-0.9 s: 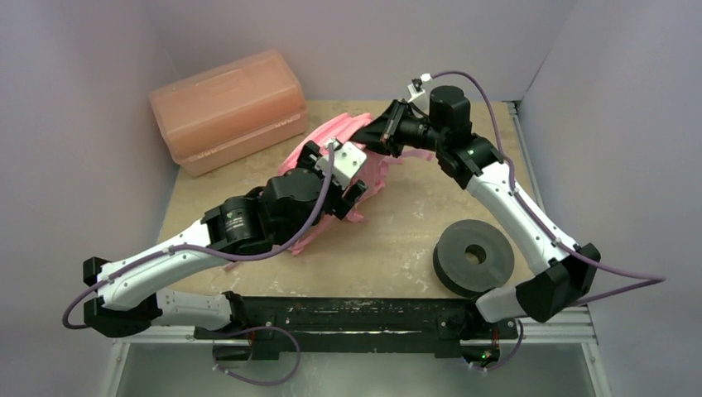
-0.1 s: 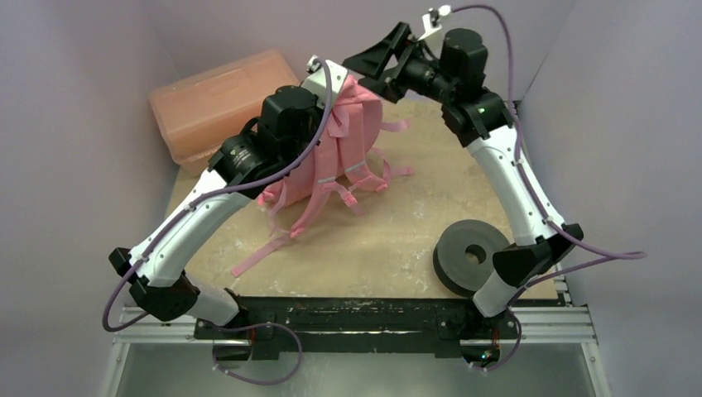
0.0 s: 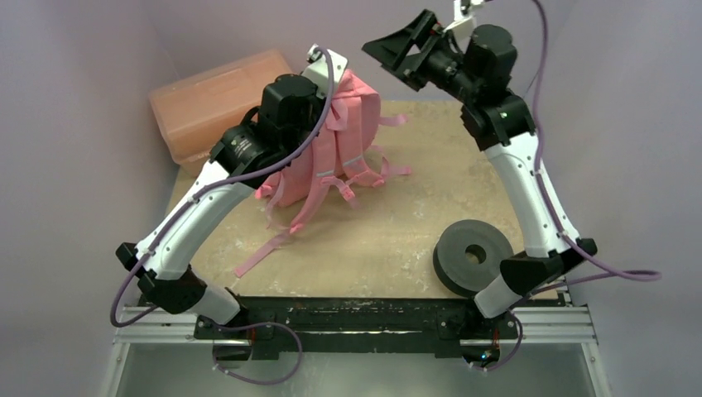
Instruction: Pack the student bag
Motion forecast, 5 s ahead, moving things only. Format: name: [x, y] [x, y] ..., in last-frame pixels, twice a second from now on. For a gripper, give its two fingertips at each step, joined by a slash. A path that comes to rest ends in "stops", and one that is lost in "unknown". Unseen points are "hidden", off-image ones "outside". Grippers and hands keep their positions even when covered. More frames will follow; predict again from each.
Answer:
robot's left gripper: [309, 98]/[313, 100] [318, 71]/[321, 73] [305, 104]/[308, 105] [284, 100]/[318, 110] [261, 100]/[300, 113] [222, 117]/[262, 119] [250, 169]/[268, 157] [298, 201]/[311, 192] [330, 204]/[344, 196] [315, 205]/[333, 197] [246, 185]/[278, 182]
robot's right gripper: [366, 45]/[384, 62] [394, 63]/[422, 73] [366, 127]/[389, 134] [371, 126]/[396, 127] [385, 122]/[415, 121] [374, 149]/[399, 147] [350, 186]/[369, 189] [345, 154]/[365, 156] [325, 144]/[342, 143] [322, 146]/[340, 144] [375, 108]/[404, 107]

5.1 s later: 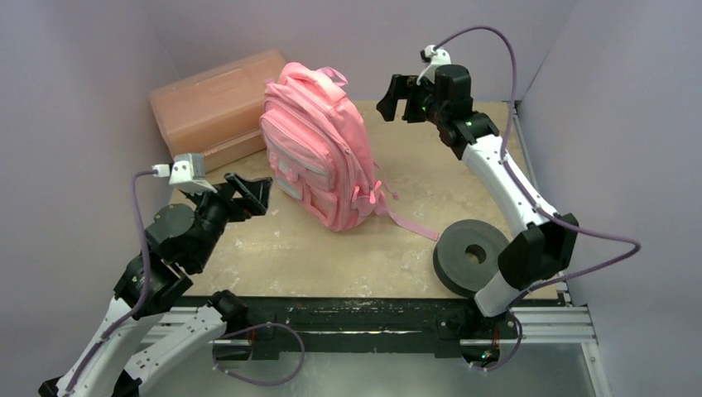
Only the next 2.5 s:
pink backpack: [319, 148] [319, 148] [292, 162] [255, 188] [250, 194] [250, 194]
robot's left gripper: [239, 181]/[271, 178] [282, 197]/[311, 196] [309, 212]/[333, 212] [287, 236]/[309, 235] [258, 242]/[280, 244] [132, 202]/[162, 216]
robot's right gripper: [378, 106]/[407, 105] [342, 150]/[360, 154] [304, 175]/[319, 177] [269, 209]/[282, 206] [315, 152]/[335, 151] [394, 99]/[430, 95]

